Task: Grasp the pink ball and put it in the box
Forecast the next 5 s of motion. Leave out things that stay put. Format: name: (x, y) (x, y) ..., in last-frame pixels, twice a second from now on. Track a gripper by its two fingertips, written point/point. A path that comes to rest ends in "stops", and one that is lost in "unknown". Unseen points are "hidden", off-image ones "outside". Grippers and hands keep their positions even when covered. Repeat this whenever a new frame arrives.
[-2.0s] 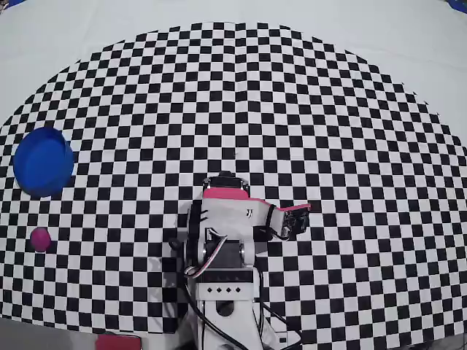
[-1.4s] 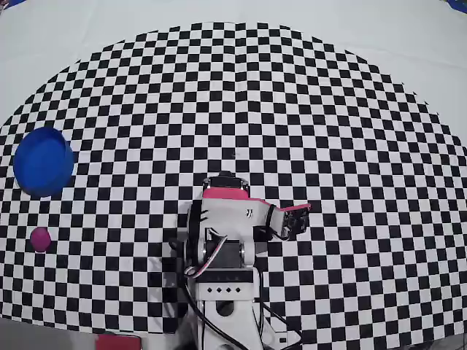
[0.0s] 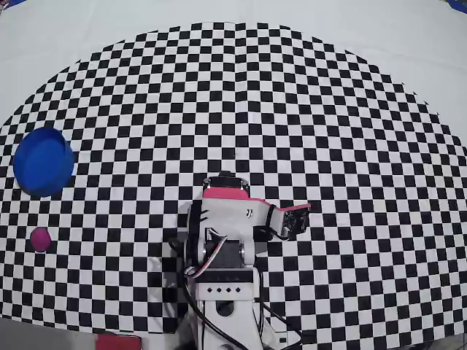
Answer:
gripper: (230, 159)/(230, 159) (230, 159)/(230, 159) (230, 159)/(230, 159) (230, 159)/(230, 159) (230, 159)/(230, 159) (229, 159)/(229, 159) (229, 137)/(229, 137) (233, 94)/(233, 94) (235, 94)/(212, 86) (232, 89)/(197, 88) (218, 88)/(183, 90)

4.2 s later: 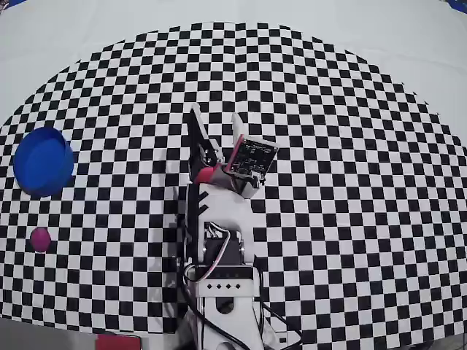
gripper: (236, 91)/(209, 88) (228, 88)/(193, 89) (208, 89)/(173, 92) (168, 93)/(134, 103) (120, 110)/(89, 127) (82, 136)/(56, 158) (51, 168)/(30, 195) (41, 184)/(24, 212) (38, 191)/(22, 219) (38, 191)/(24, 221) (38, 196)/(26, 226)

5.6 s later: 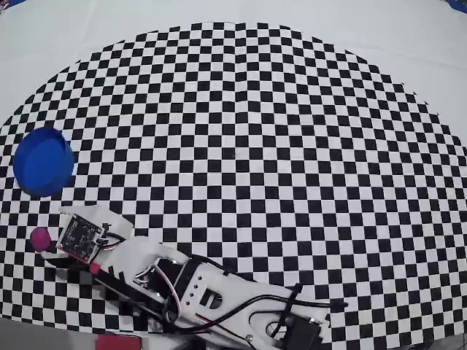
gripper: (43, 203)/(32, 233) (39, 202)/(29, 231) (45, 208)/(35, 238) (37, 203)/(28, 233) (39, 206)/(30, 235) (39, 206)/(30, 235) (32, 201)/(23, 229) (30, 201)/(22, 228) (33, 204)/(24, 231) (30, 205)/(22, 232) (28, 206)/(20, 233)

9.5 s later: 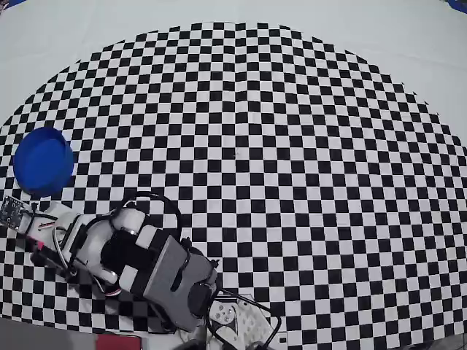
gripper: (27, 215)/(20, 240) (27, 215)/(24, 226) (27, 215)/(24, 226) (22, 210)/(19, 222) (16, 204)/(13, 215) (8, 195)/(5, 207) (6, 193)/(3, 205) outside outside (4, 153)/outside (17, 138)/(11, 149)

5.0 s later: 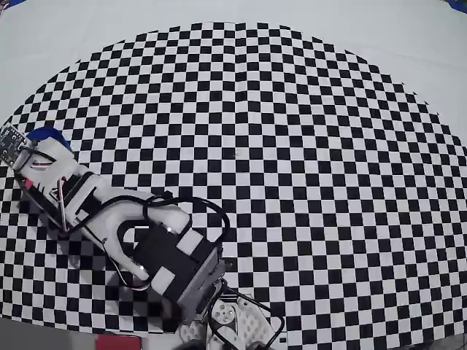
gripper: (17, 138)/(11, 149) (22, 126)/(16, 137) (30, 120)/(23, 131) (32, 117)/(25, 127) (32, 116)/(25, 127) (34, 120)/(27, 130) (31, 120)/(25, 130) (33, 124)/(27, 134) stops

